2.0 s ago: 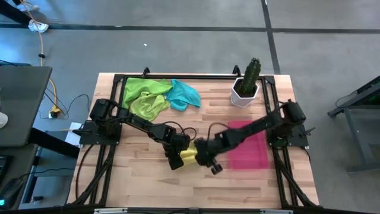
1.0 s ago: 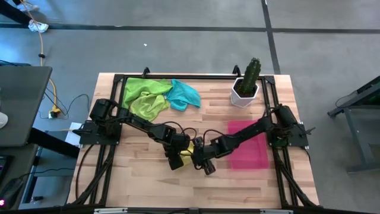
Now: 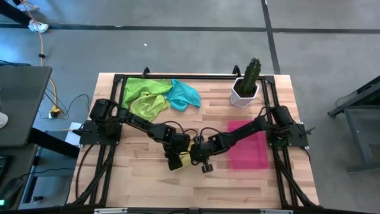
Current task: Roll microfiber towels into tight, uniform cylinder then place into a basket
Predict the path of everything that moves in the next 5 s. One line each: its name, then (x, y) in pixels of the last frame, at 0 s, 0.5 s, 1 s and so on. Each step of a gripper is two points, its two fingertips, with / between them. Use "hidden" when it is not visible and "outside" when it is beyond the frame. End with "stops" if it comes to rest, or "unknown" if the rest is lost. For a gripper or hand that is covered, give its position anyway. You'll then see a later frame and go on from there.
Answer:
yellow towel: (185, 155) (186, 153) (186, 156) (189, 153) (191, 152) (190, 155) (189, 164) (189, 168) (190, 168) (192, 165) (193, 163)
robot's left gripper: (175, 166)/(175, 167) (170, 151)/(171, 155) (166, 156)/(166, 161) (180, 157)/(180, 162) (183, 153)/(183, 158) (181, 160)/(181, 164) (175, 174)/(175, 175) (175, 173)/(176, 173) (177, 174)/(177, 174) (179, 172)/(179, 172) (180, 169)/(181, 169)
robot's right gripper: (197, 159)/(197, 159) (198, 160)/(197, 159) (200, 162)/(200, 161) (200, 158)/(200, 157) (201, 160)/(201, 160) (199, 160)/(200, 159) (201, 155)/(201, 152) (211, 169)/(208, 165) (208, 167)/(207, 162) (205, 174)/(202, 167) (202, 171)/(199, 163)

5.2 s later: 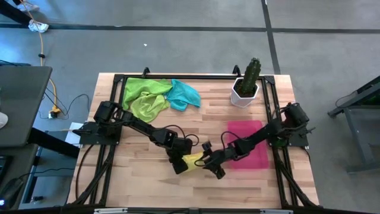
robot's left gripper: (180, 169)/(181, 169) (181, 168)/(181, 169) (185, 166)/(185, 168) (179, 160)/(179, 163) (183, 161)/(181, 166) (184, 151)/(183, 157) (187, 150)/(185, 156) (181, 159)/(180, 163) (179, 163)/(180, 165) (181, 161)/(181, 162) (182, 160)/(182, 162)

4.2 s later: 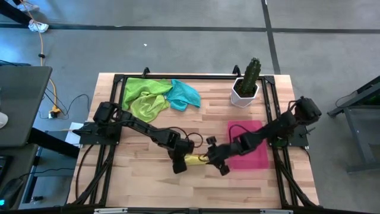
yellow towel: (195, 160) (195, 159) (195, 157) (195, 156) (195, 152) (194, 149) (194, 146) (197, 145) (221, 130) (238, 129) (239, 129)
robot's left gripper: (180, 163)/(180, 164) (181, 160)/(182, 161) (182, 160)/(183, 162) (183, 161)/(183, 162) (183, 161)/(183, 163) (179, 147)/(180, 148) (181, 145)/(182, 147) (180, 135)/(180, 141) (176, 138)/(177, 143) (186, 140)/(188, 145) (189, 137)/(191, 142)
robot's right gripper: (206, 163)/(203, 158) (203, 165)/(201, 159) (202, 163)/(200, 157) (200, 160)/(198, 151) (200, 156)/(200, 151) (201, 155)/(201, 155) (202, 148)/(202, 148) (207, 147)/(207, 147) (232, 129)/(232, 128) (252, 129)/(252, 129) (248, 129)/(248, 129)

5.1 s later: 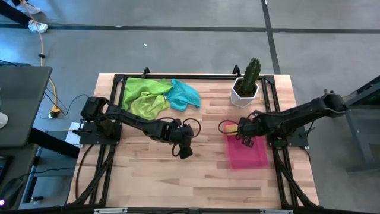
blue towel: (182, 95) (182, 95) (182, 95) (182, 95) (182, 95) (185, 99) (191, 118) (194, 131) (195, 137) stops
robot's left gripper: (189, 137)/(191, 142) (190, 137)/(192, 143) (189, 137)/(191, 142) (185, 112)/(187, 117) (185, 90)/(188, 93) (185, 104)/(188, 107) (192, 125)/(194, 129) (195, 142)/(196, 146) (197, 138)/(198, 144) (181, 135)/(179, 140) (187, 136)/(184, 141)
robot's right gripper: (246, 129)/(246, 129) (247, 133)/(248, 131) (243, 133)/(246, 126) (218, 123)/(222, 115) (218, 129)/(220, 121) (218, 130)/(220, 122) (218, 130)/(220, 122) (218, 130)/(220, 122) (218, 130)/(220, 122) (211, 133)/(214, 126) (208, 136)/(211, 129)

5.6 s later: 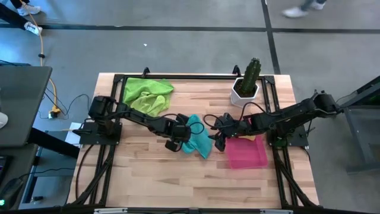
blue towel: (195, 137) (196, 137) (196, 138) (197, 140) (197, 141) (195, 140) (193, 138) (192, 137) (192, 138) (192, 137) (185, 130)
robot's left gripper: (184, 130)/(183, 135) (185, 133)/(185, 133) (185, 136)/(185, 136) (193, 141)/(193, 141) (185, 140)/(185, 140) (182, 140)/(182, 140) (181, 135)/(181, 135) (181, 132)/(181, 132) (181, 132)/(181, 132) (175, 133)/(175, 133) (167, 112)/(167, 113)
robot's right gripper: (208, 137)/(210, 130) (208, 137)/(210, 130) (203, 144)/(204, 136) (193, 144)/(195, 136) (198, 140)/(201, 132) (203, 133)/(206, 125) (203, 139)/(206, 132) (209, 151)/(211, 143) (206, 148)/(207, 142) (207, 144)/(207, 144) (206, 122)/(206, 122)

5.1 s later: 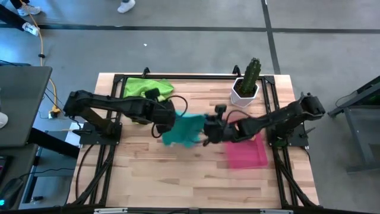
blue towel: (183, 128) (186, 124) (187, 123) (186, 110) (187, 118) (188, 149) (185, 156) (186, 152) (188, 149) (190, 146) (192, 143)
robot's left gripper: (166, 106)/(166, 106) (160, 98)/(160, 98) (164, 120)/(164, 120) (159, 92)/(159, 92) (162, 125)/(162, 125) (166, 169)/(166, 169) (164, 179)/(164, 179) (166, 153)/(166, 153) (163, 145)/(163, 145) (165, 137)/(165, 137) (164, 137)/(164, 137)
robot's right gripper: (205, 115)/(205, 115) (206, 95)/(206, 95) (207, 118)/(207, 118) (206, 86)/(206, 86) (206, 120)/(206, 120) (207, 164)/(207, 164) (208, 171)/(208, 171) (206, 147)/(206, 147) (205, 139)/(205, 139) (204, 132)/(204, 132) (203, 128)/(203, 128)

